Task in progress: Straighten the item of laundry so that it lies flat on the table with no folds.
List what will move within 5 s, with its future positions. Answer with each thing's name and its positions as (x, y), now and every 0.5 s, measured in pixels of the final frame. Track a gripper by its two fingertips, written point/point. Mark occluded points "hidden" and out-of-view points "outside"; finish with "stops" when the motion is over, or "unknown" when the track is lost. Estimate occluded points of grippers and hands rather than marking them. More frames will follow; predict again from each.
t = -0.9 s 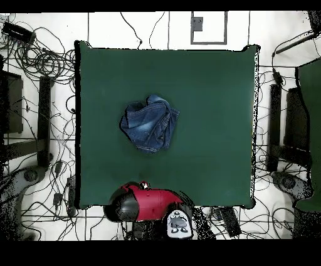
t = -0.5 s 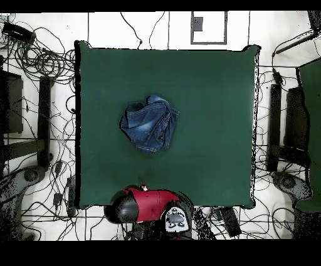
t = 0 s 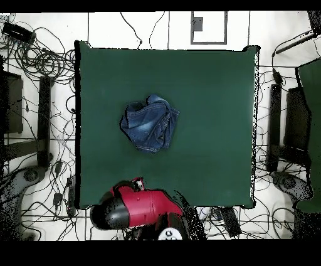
gripper: (130, 182)/(140, 179) (127, 169)/(138, 166) (122, 152)/(133, 148) (121, 134)/(132, 130) (124, 139)/(134, 134) (127, 134)/(136, 129) (131, 126)/(139, 120) (130, 123)/(138, 117) (131, 125)/(139, 119) (131, 128)/(138, 122) (128, 122)/(133, 118)

